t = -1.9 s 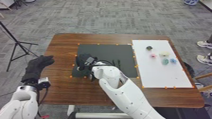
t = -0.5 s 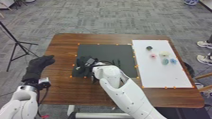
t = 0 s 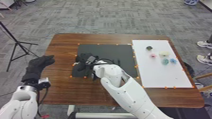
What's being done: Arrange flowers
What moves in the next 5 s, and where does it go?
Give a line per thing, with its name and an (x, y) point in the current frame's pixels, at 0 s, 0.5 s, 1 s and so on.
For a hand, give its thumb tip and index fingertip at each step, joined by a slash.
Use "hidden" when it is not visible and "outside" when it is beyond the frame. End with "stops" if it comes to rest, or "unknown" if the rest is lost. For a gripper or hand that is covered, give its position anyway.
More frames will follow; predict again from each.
right hand: (78, 70)/(76, 62) (78, 70)/(77, 63) (77, 69)/(76, 61) (78, 68)/(76, 59) (86, 60)/(84, 50) (117, 36)/(117, 25) (135, 47)/(137, 38) (153, 57)/(157, 52) (160, 63)/(165, 59) (161, 59)/(163, 56) (146, 56)/(147, 52)

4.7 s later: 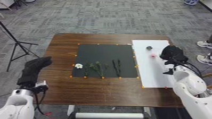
round teal flower: hidden hidden hidden (92, 51) (89, 55) (87, 59) (86, 59) (87, 58) (87, 59) stops
left hand: (51, 62)/(51, 58) (51, 61)/(50, 56) (50, 59)/(49, 55) (49, 58)/(49, 54) (51, 58)/(50, 54) (53, 57)/(52, 53) (54, 57)/(53, 53) (56, 56)/(55, 52) (57, 56)/(56, 51) (55, 56)/(55, 51) (49, 57)/(48, 53)
right hand: (160, 57)/(162, 54) (136, 55)/(137, 51) (112, 53)/(111, 49) (92, 52)/(89, 48) (89, 56)/(86, 52) (86, 60)/(84, 56) (86, 60)/(84, 56) (87, 59)/(85, 55) (85, 60)/(84, 54) (83, 60)/(82, 53) (91, 42)/(90, 31)

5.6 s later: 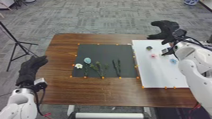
light blue flower: (173, 61) (173, 61) (173, 61) (173, 61) (171, 55) (149, 46) (115, 47) (100, 50) (93, 54) (93, 58) (94, 60)
left hand: (48, 60)/(46, 56) (48, 63)/(47, 59) (49, 63)/(48, 59) (50, 64)/(49, 59) (50, 63)/(49, 59) (49, 62)/(48, 58) (50, 61)/(49, 57) (51, 61)/(50, 56) (52, 61)/(51, 56) stops
right hand: (148, 38)/(152, 24) (172, 53)/(179, 44) (171, 60)/(178, 54) (170, 63)/(175, 59) (168, 57)/(171, 53) (148, 48)/(149, 44) (115, 49)/(114, 44) (101, 51)/(98, 46) (94, 56)/(91, 51) (95, 60)/(91, 55) (96, 61)/(93, 57)

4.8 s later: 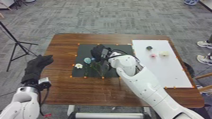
light blue flower: (94, 59) (95, 62) (95, 63) stops
right hand: (96, 61)/(92, 56) (97, 62)/(94, 57) (96, 62)/(94, 56) (99, 53)/(98, 45) (118, 45)/(119, 36) (142, 45)/(145, 35) (146, 55)/(149, 47) (150, 58)/(151, 51) (152, 58)/(152, 53) (144, 46)/(144, 42) (130, 43)/(129, 39)

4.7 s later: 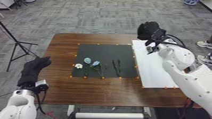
pink flower: hidden hidden (104, 57) (104, 58) (104, 60) (104, 61) stops
left hand: (51, 61)/(50, 57) (51, 61)/(51, 57) (52, 60)/(51, 56) (52, 60)/(52, 56) (53, 61)/(52, 56) (54, 61)/(53, 56) (55, 61)/(54, 56) (54, 61)/(54, 56) (54, 61)/(53, 57) stops
right hand: (139, 38)/(138, 34) (124, 46)/(123, 42) (110, 55)/(108, 51) (104, 60)/(101, 55) (105, 62)/(102, 58) (105, 63)/(102, 59) (104, 63)/(103, 58) (107, 62)/(109, 54) (134, 55)/(136, 45) (156, 50)/(159, 39) (159, 56)/(161, 48)

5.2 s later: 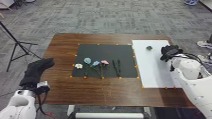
large cream flower: (164, 54) hidden hidden (115, 52) (116, 55) (118, 58) stops
right hand: (161, 59)/(162, 52) (159, 52)/(159, 47) (140, 52)/(139, 47) (122, 53)/(119, 48) (115, 57)/(112, 52) (116, 60)/(113, 55) (117, 57)/(115, 50) (119, 51)/(117, 42) (130, 46)/(130, 36) (144, 48)/(146, 39) (145, 49)/(146, 42)

